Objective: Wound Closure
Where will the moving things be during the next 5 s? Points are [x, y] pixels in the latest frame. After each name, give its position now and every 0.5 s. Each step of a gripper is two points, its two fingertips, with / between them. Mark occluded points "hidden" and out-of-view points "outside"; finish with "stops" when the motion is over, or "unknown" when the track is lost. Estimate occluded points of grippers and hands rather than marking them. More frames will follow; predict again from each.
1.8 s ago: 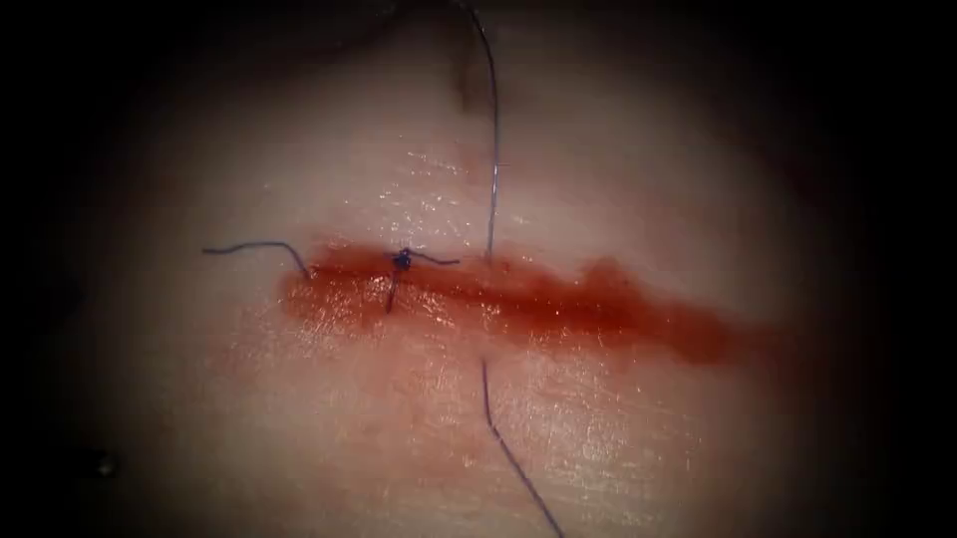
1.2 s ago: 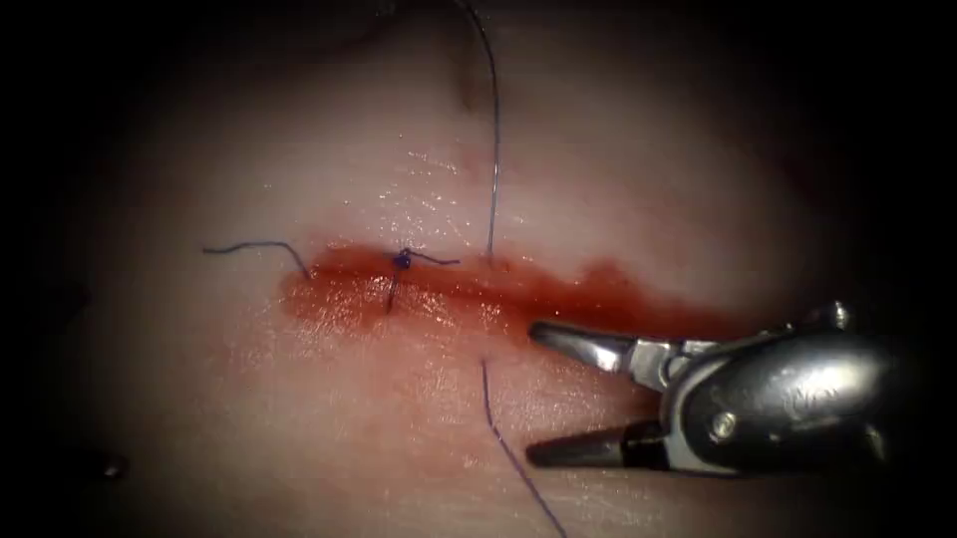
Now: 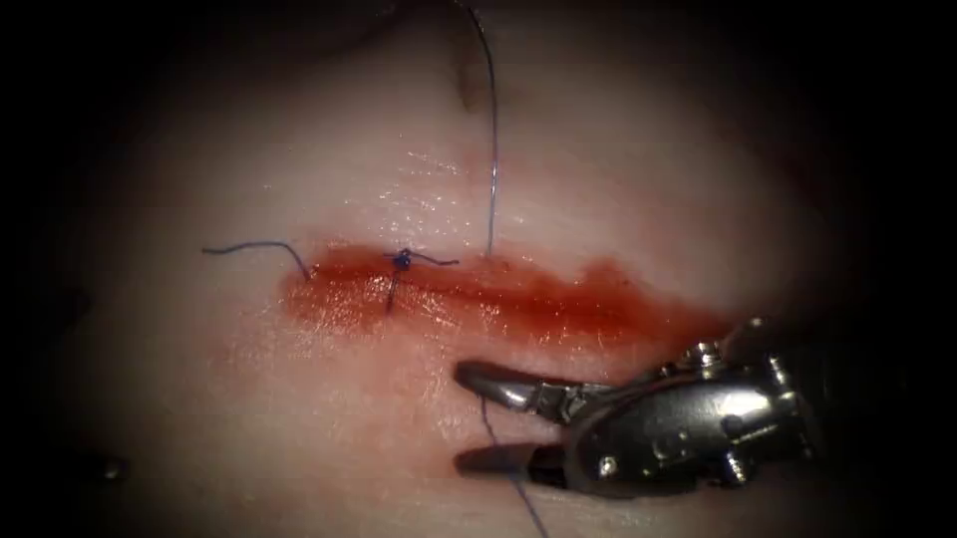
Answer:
long blue suture thread: [489, 309] [487, 356] [483, 366] [483, 366] [483, 366] [483, 366] [482, 366] [483, 352] [486, 329] [493, 302] [486, 302]
left gripper: [85, 296]/[121, 469] [85, 296]/[123, 469] [87, 296]/[123, 471] [88, 297]/[126, 471] [105, 300]/[141, 474] [135, 317]/[173, 488] [147, 324]/[185, 493] [150, 326]/[188, 493] [154, 329]/[193, 493] [158, 332]/[199, 496] [206, 357]/[238, 525]
right gripper: [456, 372]/[456, 463] [459, 468]/[461, 484] [411, 469]/[422, 536] [650, 300]/[639, 417] [576, 239]/[544, 318] [534, 195]/[501, 256] [490, 180]/[455, 233] [473, 173]/[449, 211] [473, 160]/[470, 172] [504, 102]/[501, 112] [529, 76]/[496, 131]

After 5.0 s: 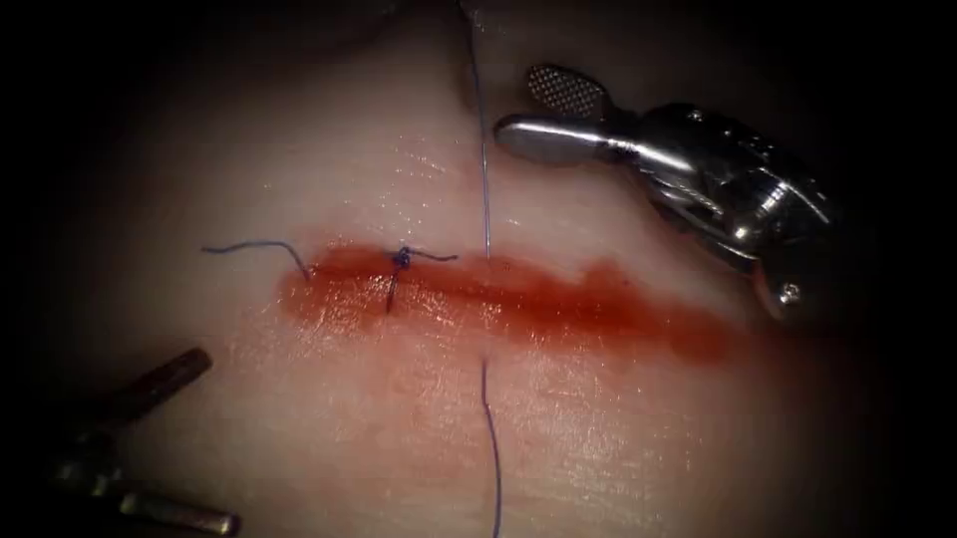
long blue suture thread: [486, 302] [486, 302] [486, 302] [486, 302] [486, 302] [486, 302] [485, 302] [484, 302] [475, 321] stops
left gripper: [206, 357]/[238, 525] [300, 417]/[320, 529] [393, 478]/[403, 534] [486, 536]/[486, 536] [506, 528]/[505, 536] [526, 517]/[525, 536] [520, 501]/[517, 525] [519, 495]/[516, 521] [487, 391]/[470, 534] [447, 323]/[448, 536] [447, 345]/[453, 516]
right gripper: [529, 76]/[496, 131] [566, 106]/[536, 163] [602, 135]/[575, 195] [639, 164]/[615, 227] [635, 213]/[618, 305] [631, 262]/[621, 383] [493, 364]/[500, 488] [449, 433]/[452, 474] [479, 388]/[480, 409] [517, 326]/[518, 347] [531, 309]/[530, 330]

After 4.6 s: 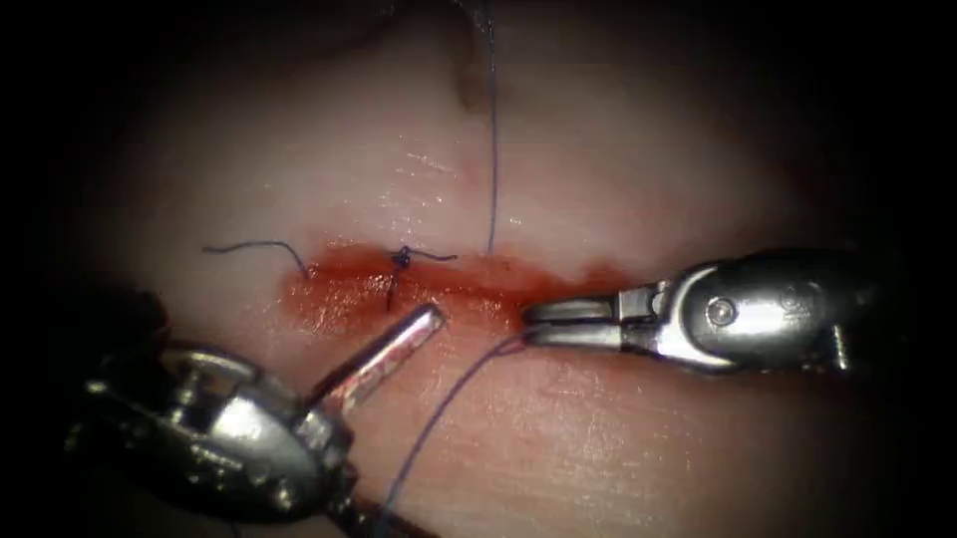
long blue suture thread: [476, 326] [478, 326] [480, 326] [476, 323] [449, 311] [461, 320] [461, 325] [459, 334] [465, 340] [486, 337] [500, 335]
left gripper: [440, 312]/[446, 536] [449, 353]/[455, 511] [458, 395]/[464, 484] [462, 413]/[468, 447] [447, 342]/[453, 374] [495, 332]/[499, 360] [493, 341]/[498, 368] [483, 344]/[491, 397] [443, 320]/[464, 475] [414, 299]/[443, 536] [443, 311]/[468, 534]
right gripper: [525, 314]/[525, 335] [532, 308]/[532, 329] [540, 302]/[539, 323] [549, 287]/[546, 325] [564, 238]/[555, 357] [612, 173]/[577, 302] [531, 202]/[510, 330] [466, 257]/[458, 341] [468, 296]/[469, 316] [522, 263]/[520, 286] [541, 248]/[538, 272]

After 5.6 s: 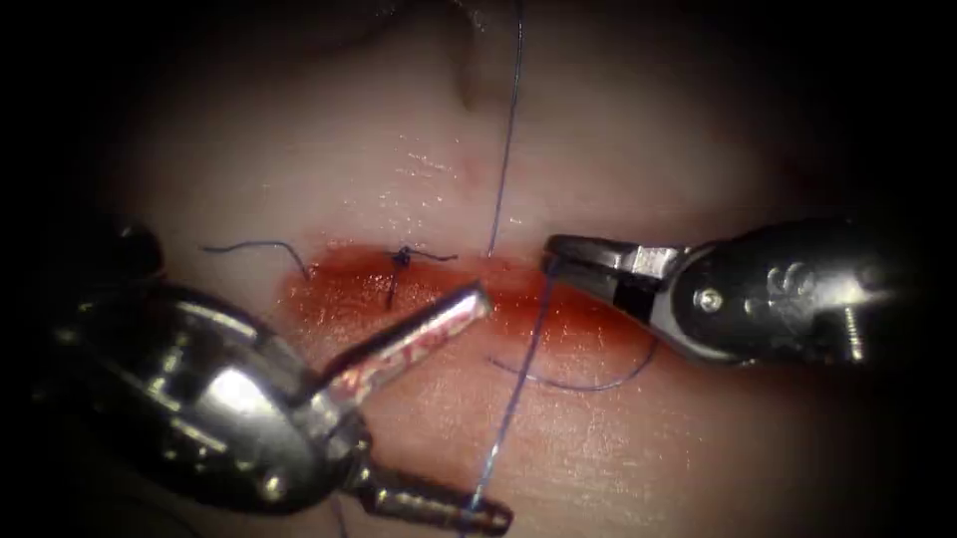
long blue suture thread: [505, 338] [459, 335] [413, 332] [385, 312] [371, 296] [397, 318] [422, 341] [438, 359] [416, 363] [396, 341] [378, 302]
left gripper: [484, 297]/[510, 520] [451, 315]/[466, 449] [418, 333]/[423, 377] [357, 308]/[361, 335] [316, 286]/[320, 313] [378, 320]/[382, 344] [441, 354]/[444, 375] [492, 381]/[495, 402] [499, 383]/[502, 408] [509, 305]/[512, 331] [520, 172]/[522, 198]
right gripper: [549, 244]/[544, 265] [547, 259]/[542, 280] [545, 273]/[539, 296] [627, 220]/[623, 238] [695, 165]/[691, 181] [619, 174]/[610, 207] [544, 184]/[529, 232] [480, 192]/[459, 259] [467, 196]/[436, 293] [451, 209]/[416, 320] [432, 230]/[400, 342]

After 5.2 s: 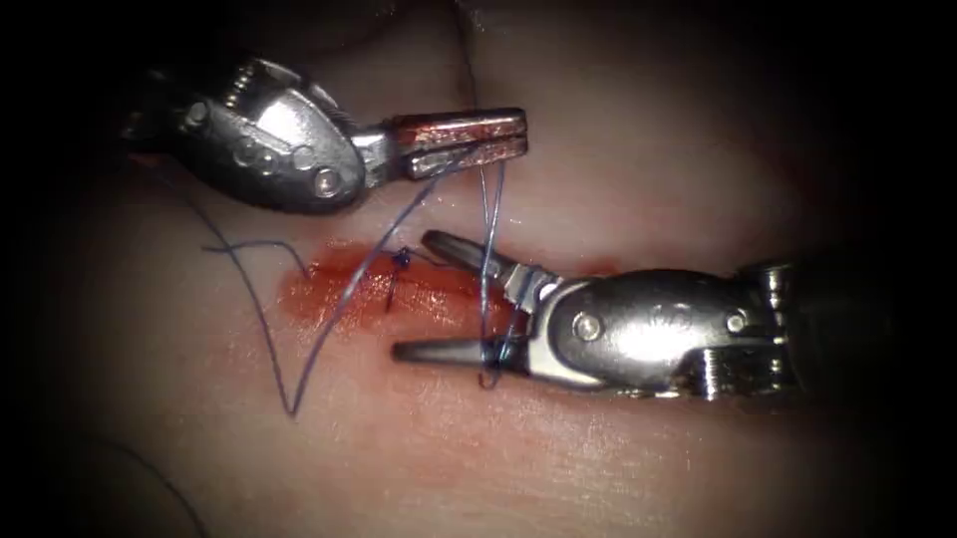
long blue suture thread: [371, 287] [364, 295] [367, 315] [391, 356] [398, 376] [396, 374] [398, 369] [396, 368] [389, 369] [390, 342] [401, 275]
short blue suture offcut: [262, 250] [246, 259] [235, 272] hidden hidden hidden hidden hidden hidden hidden hidden
left gripper: [525, 120]/[526, 145] [509, 166]/[510, 189] [496, 224]/[496, 246] [493, 297]/[493, 318] [486, 336]/[487, 357] [482, 342]/[483, 364] [482, 343]/[482, 364] [475, 345]/[475, 366] [465, 347]/[465, 369] [459, 348]/[459, 371] outside
right gripper: [425, 238]/[393, 351] [422, 244]/[395, 361] [431, 238]/[404, 350] [480, 196]/[437, 293] [491, 188]/[444, 269] [481, 175]/[432, 242] [492, 159]/[443, 217] [493, 163]/[456, 206] [477, 173]/[458, 199] [472, 205]/[463, 220] [483, 270]/[471, 285]

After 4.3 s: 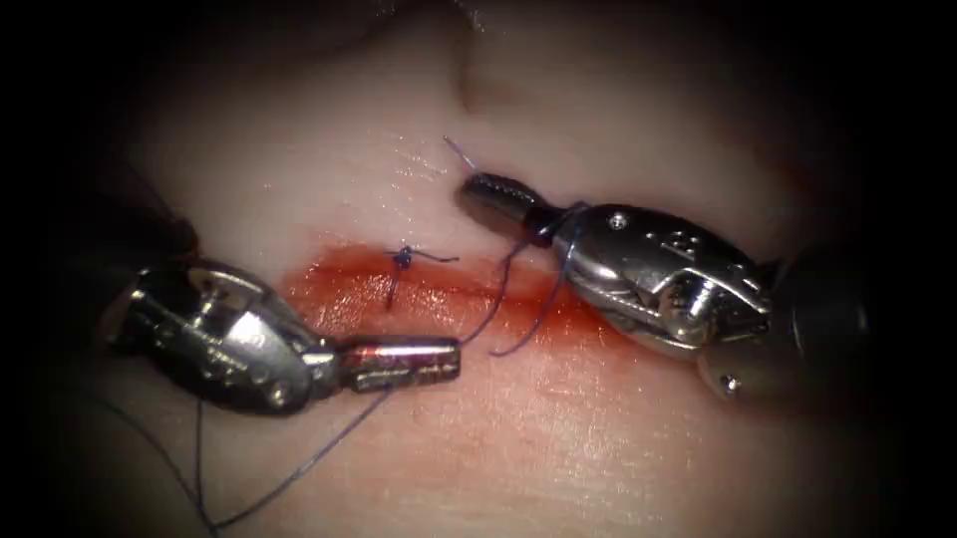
long blue suture thread: [386, 369] [397, 302] [408, 235] [416, 193] [429, 198] [435, 207] [435, 212] [435, 214] [429, 225] [417, 248] [400, 276]
right gripper: [468, 179]/[459, 194] [478, 244]/[468, 259] [489, 309]/[476, 324] [489, 373]/[475, 387] [470, 421]/[455, 434] [447, 456]/[433, 470] [437, 472]/[423, 487] [435, 478]/[421, 493] [473, 470]/[460, 483] [544, 425]/[535, 435] [498, 324]/[489, 336]

